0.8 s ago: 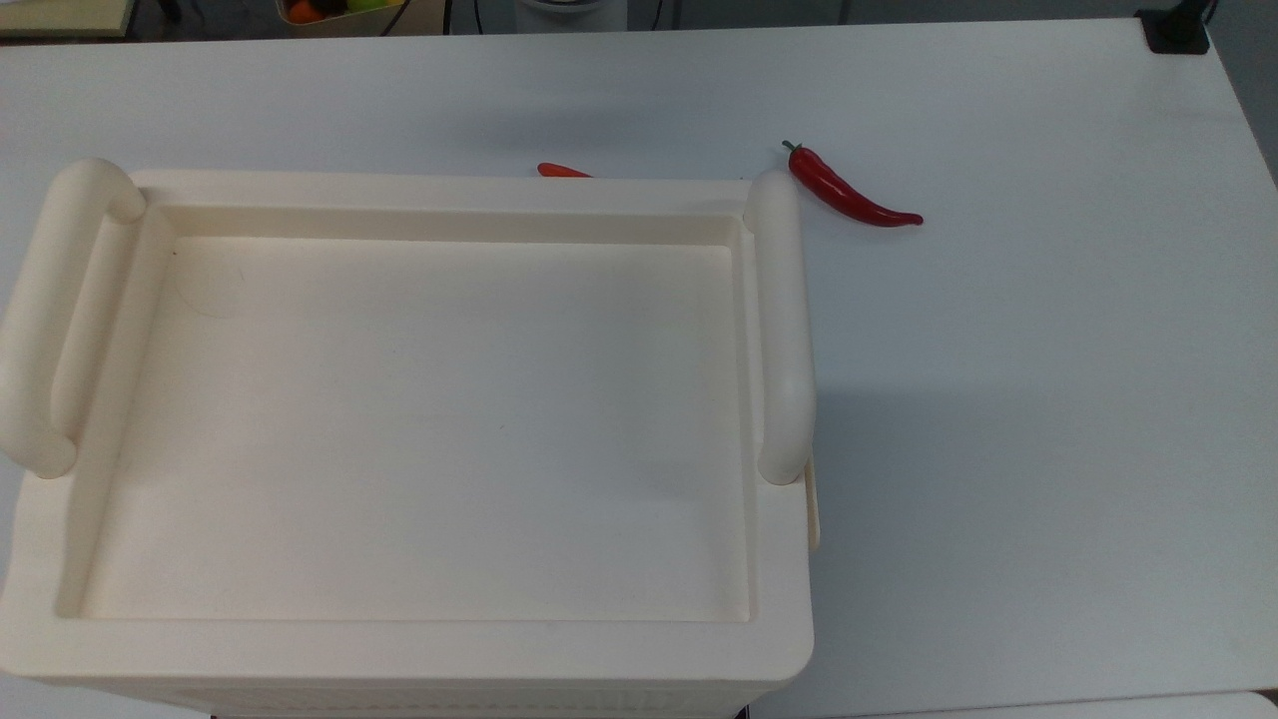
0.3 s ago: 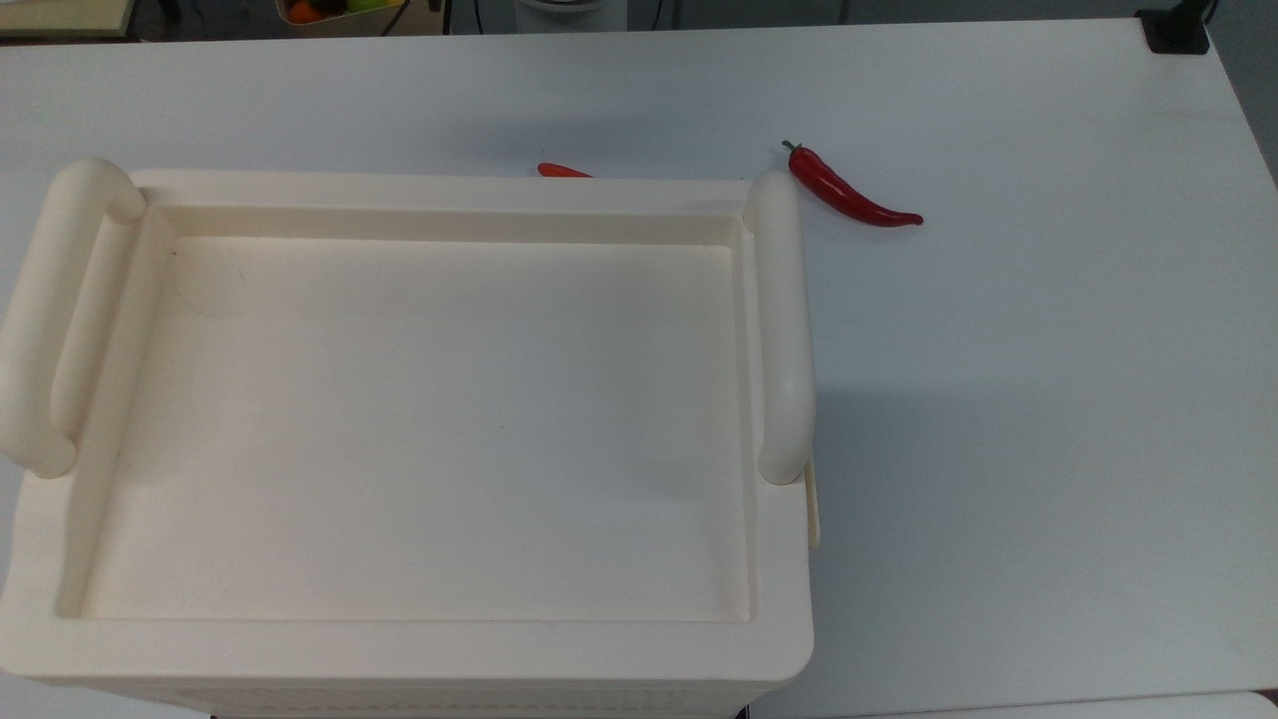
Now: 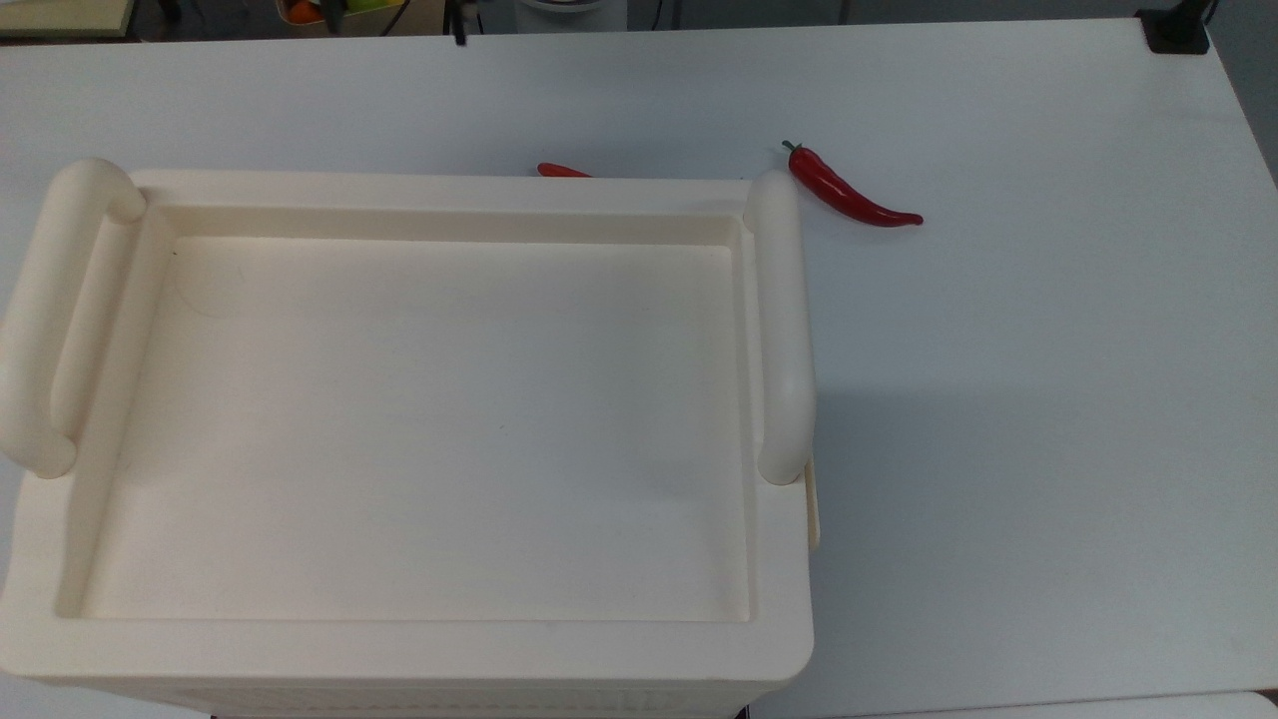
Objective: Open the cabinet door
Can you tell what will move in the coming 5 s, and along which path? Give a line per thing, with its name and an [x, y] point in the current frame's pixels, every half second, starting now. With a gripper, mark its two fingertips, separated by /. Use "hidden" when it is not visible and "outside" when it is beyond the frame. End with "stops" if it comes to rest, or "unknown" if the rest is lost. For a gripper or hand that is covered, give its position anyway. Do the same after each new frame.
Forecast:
cream cabinet door: hidden hidden hidden hidden hidden hidden hidden [491, 244] [486, 232] [479, 219] [473, 209]
gripper: [350, 32]/[465, 43] [490, 151]/[610, 165] [538, 216]/[666, 224] [582, 259]/[708, 265] [618, 283]/[692, 287] [642, 288]/[676, 290] [651, 272]/[672, 273] [622, 222]/[663, 226] [557, 90]/[685, 107] [568, 62]/[719, 72] [631, 168]/[772, 175]

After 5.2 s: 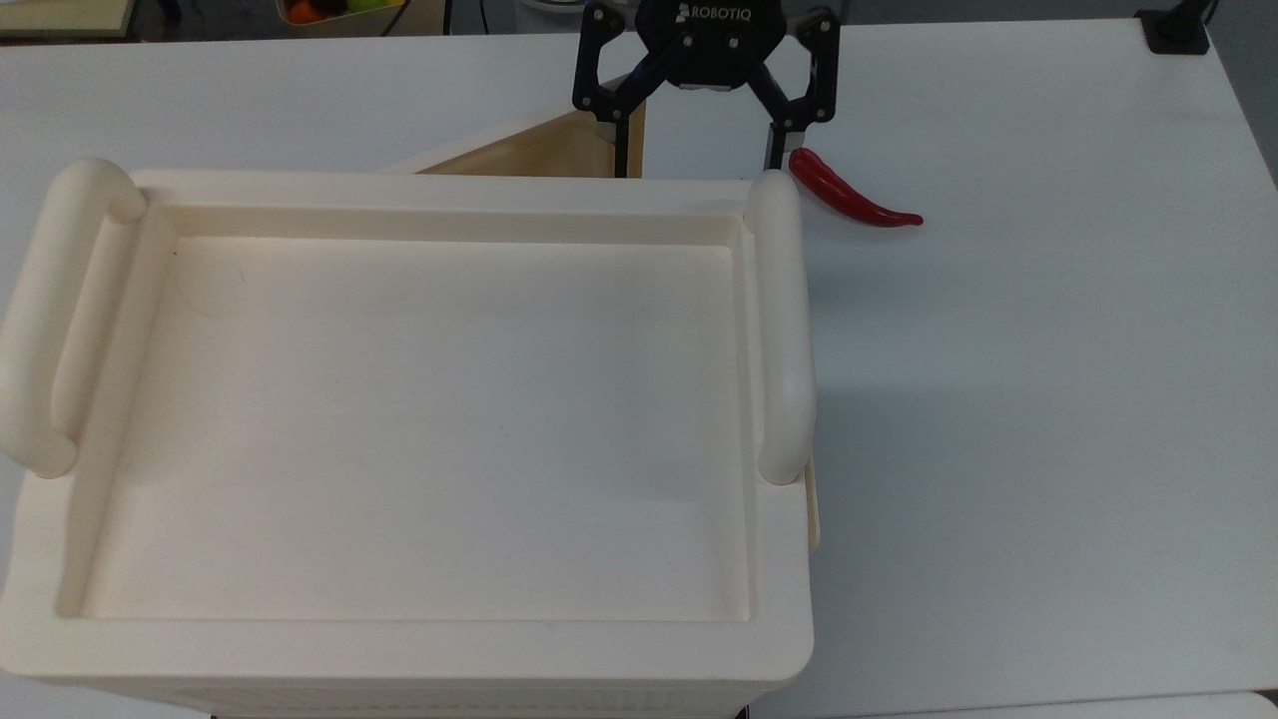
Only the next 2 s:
cream cabinet door: [471, 206] [434, 160] [387, 122] [336, 100] [302, 94]
gripper: [627, 178]/[764, 186] [573, 116]/[700, 134] [559, 80]/[684, 100] [476, 91]/[590, 112] [427, 60]/[532, 81]

